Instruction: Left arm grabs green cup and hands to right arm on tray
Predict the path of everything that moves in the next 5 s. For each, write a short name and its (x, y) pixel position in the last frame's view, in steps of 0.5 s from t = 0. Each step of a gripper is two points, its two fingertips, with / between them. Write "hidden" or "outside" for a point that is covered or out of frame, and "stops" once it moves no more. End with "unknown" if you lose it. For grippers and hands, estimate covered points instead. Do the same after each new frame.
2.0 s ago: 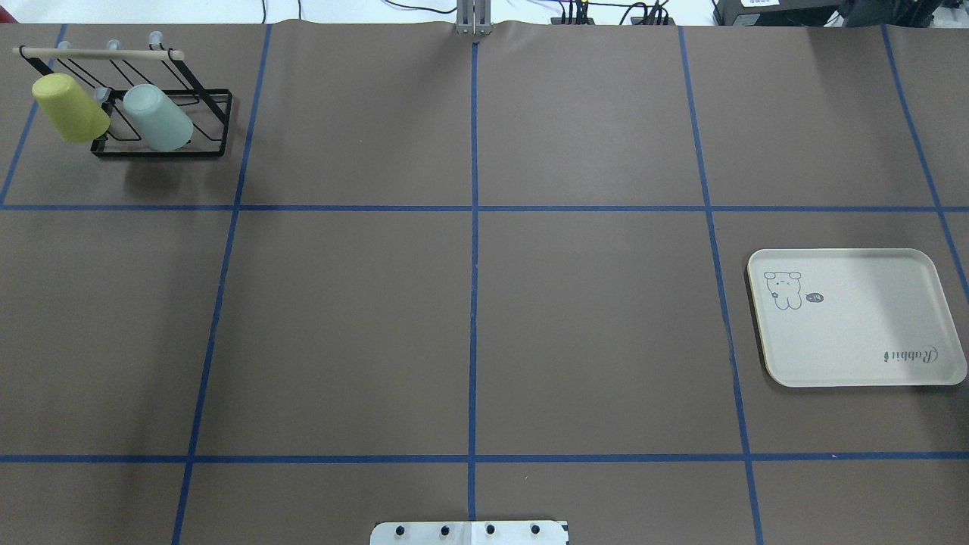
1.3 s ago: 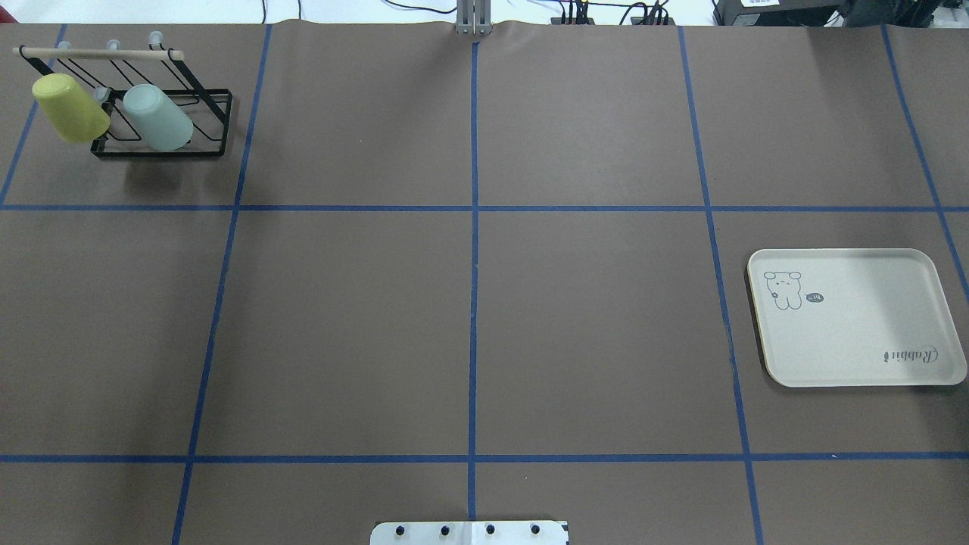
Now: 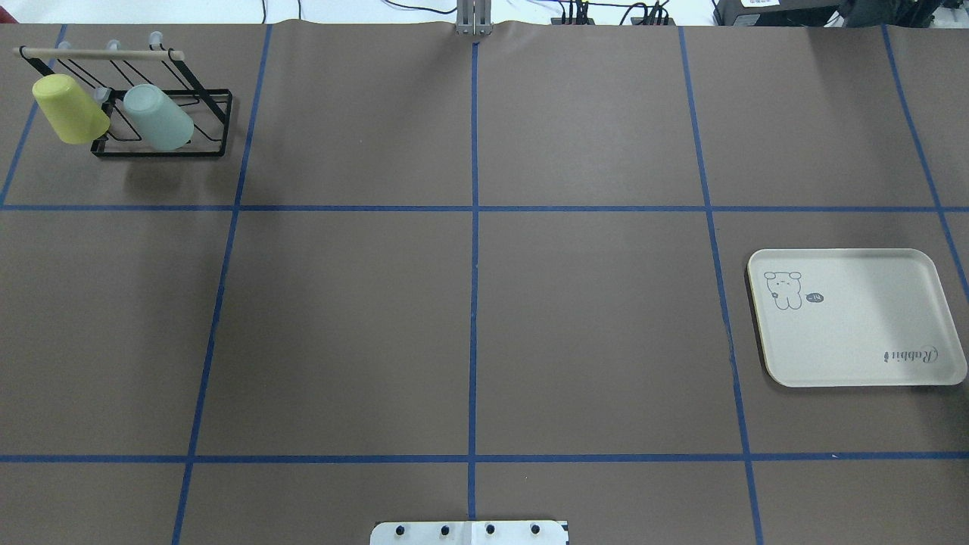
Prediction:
pale green cup: (157, 118) (157, 118) (157, 118) (157, 118) (157, 118) (157, 118) (158, 117) (159, 114) (139, 99) (123, 74) (136, 77)
robot's left gripper: outside (47, 42)/(100, 52) (119, 61)/(175, 71) (121, 83)/(177, 92) (128, 101)/(183, 111) (129, 106)/(181, 116) (133, 107)/(178, 116) (134, 100)/(172, 108) (108, 84)/(150, 92) (85, 56)/(131, 65) (99, 60)/(144, 65)

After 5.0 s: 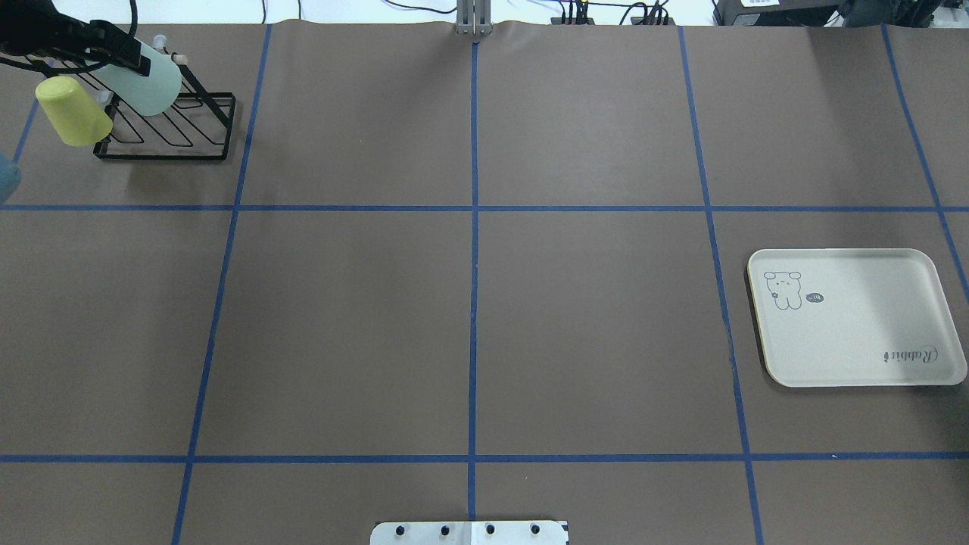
pale green cup: (136, 77) (175, 65) (238, 84) (326, 133) (403, 182) (443, 211) (478, 206) (473, 169) (470, 159) (479, 174) (490, 189)
robot's left gripper: (101, 61)/(145, 66) (141, 62)/(180, 50) (215, 85)/(245, 58) (300, 140)/(322, 107) (377, 192)/(399, 154) (414, 223)/(439, 182) (447, 225)/(469, 169) (449, 198)/(458, 125) (448, 190)/(453, 114) (456, 204)/(462, 132) (468, 218)/(477, 149)
robot's right gripper: outside (943, 164)/outside (858, 119)/(896, 143) (788, 101)/(819, 134) (718, 103)/(748, 140) (659, 131)/(676, 169) (623, 122)/(629, 173) (641, 115)/(624, 176) (653, 110)/(624, 179) (624, 83)/(599, 164) (565, 70)/(551, 158)

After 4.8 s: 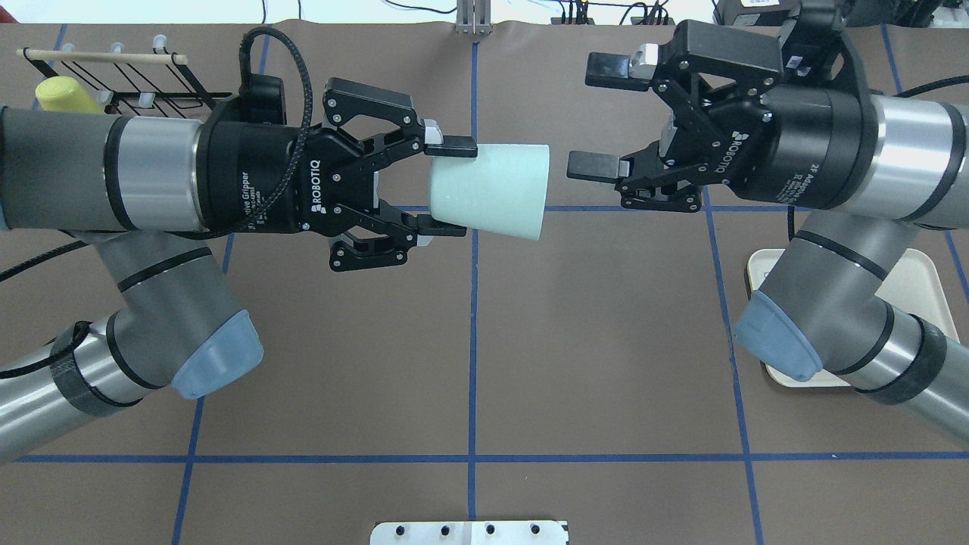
pale green cup: (489, 189) (491, 190) (494, 190) (495, 190) (497, 187) (498, 185) (499, 177) (524, 179) (559, 165) (601, 161) (659, 172)
robot's left gripper: (465, 216)/(474, 146) (469, 219)/(477, 149) (469, 219)/(478, 148) (470, 219)/(479, 147) (470, 219)/(479, 147) (470, 219)/(478, 147) (464, 217)/(475, 128) (439, 216)/(455, 125) (395, 222)/(415, 154) (351, 196)/(389, 150) (285, 175)/(334, 149)
robot's right gripper: (584, 72)/(567, 159) (540, 75)/(532, 163) (534, 80)/(527, 167) (521, 86)/(519, 163) (506, 101)/(507, 147) (506, 105)/(507, 148) (507, 150)/(507, 152) (529, 154)/(529, 156) (558, 130)/(558, 132) (590, 136)/(591, 138) (636, 149)/(637, 150)

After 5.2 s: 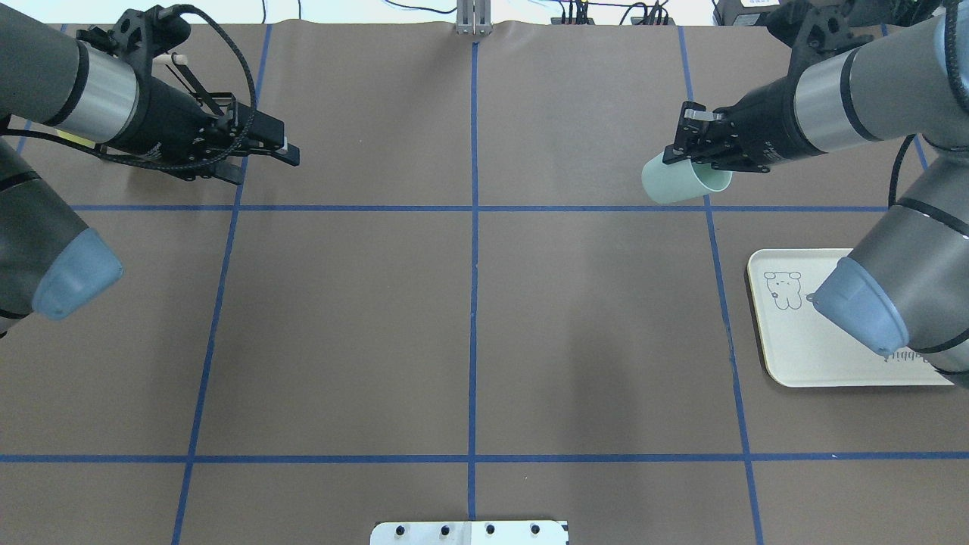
pale green cup: (686, 176) (751, 193) (798, 211) (843, 230) (887, 248) (880, 267) (868, 286) stops
robot's left gripper: (241, 174)/(292, 157) (121, 156)/(177, 163) outside/(57, 169) outside outside outside outside outside outside outside outside
robot's right gripper: (666, 158)/(668, 159) (725, 182)/(726, 182) (799, 197)/(801, 197) (849, 231)/(851, 230) (869, 254)/(871, 254) (862, 272)/(863, 272) (850, 287)/(859, 285) (849, 280)/(897, 273) (921, 259)/outside outside outside

